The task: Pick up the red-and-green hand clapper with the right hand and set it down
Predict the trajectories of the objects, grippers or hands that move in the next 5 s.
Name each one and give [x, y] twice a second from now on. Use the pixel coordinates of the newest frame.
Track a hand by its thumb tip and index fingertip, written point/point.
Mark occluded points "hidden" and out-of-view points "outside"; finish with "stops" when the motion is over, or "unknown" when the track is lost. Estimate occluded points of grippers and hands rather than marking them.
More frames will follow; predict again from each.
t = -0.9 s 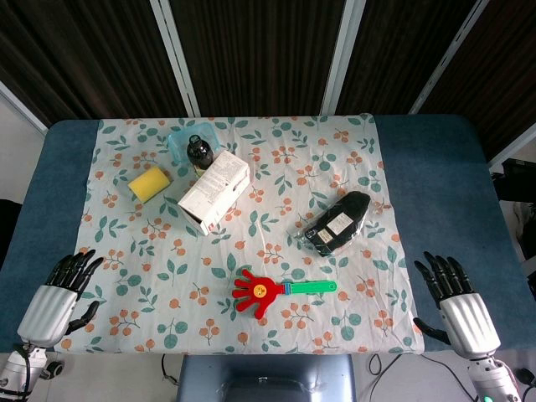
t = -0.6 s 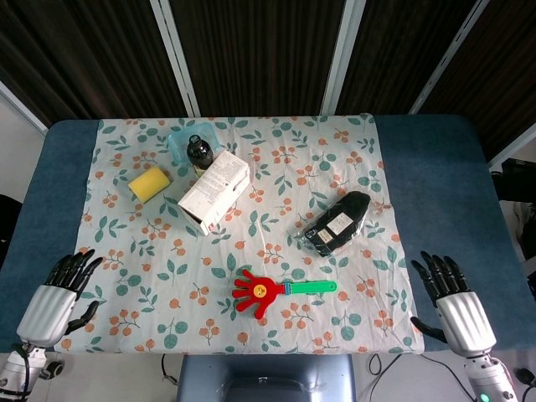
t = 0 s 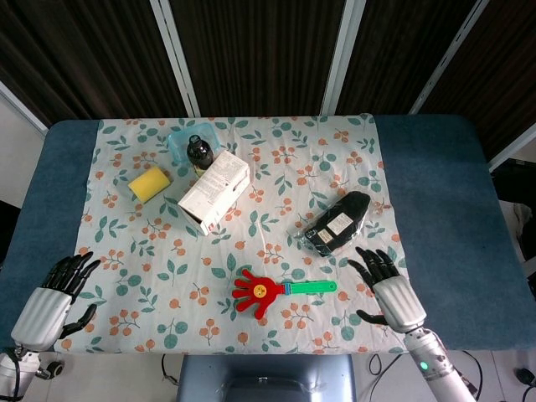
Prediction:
red-and-green hand clapper: [281, 291] [281, 291] [281, 291] [281, 291] [281, 292] [279, 290] [271, 286] [304, 275] [287, 288] [279, 285] [289, 274]
right robot hand: [358, 312]/[348, 261] [310, 300]/[301, 272] [304, 297]/[297, 277] [301, 297]/[295, 280] [299, 296]/[295, 282] [298, 294]/[293, 280] [291, 292]/[288, 278] [325, 289]/[325, 271] [308, 296]/[305, 280] [304, 295]/[301, 279] [314, 289]/[312, 272]

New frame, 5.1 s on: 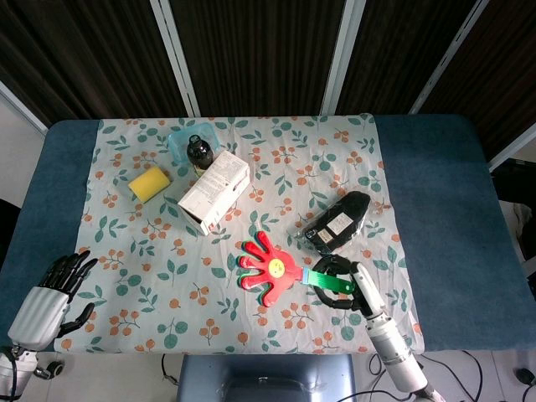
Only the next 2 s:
red-and-green hand clapper: [291, 272] [276, 284] [283, 290] stops
right robot hand: [316, 287]/[314, 271] [297, 291]/[294, 276] [306, 294]/[298, 253] [358, 302]/[354, 251] [410, 311]/[415, 255]

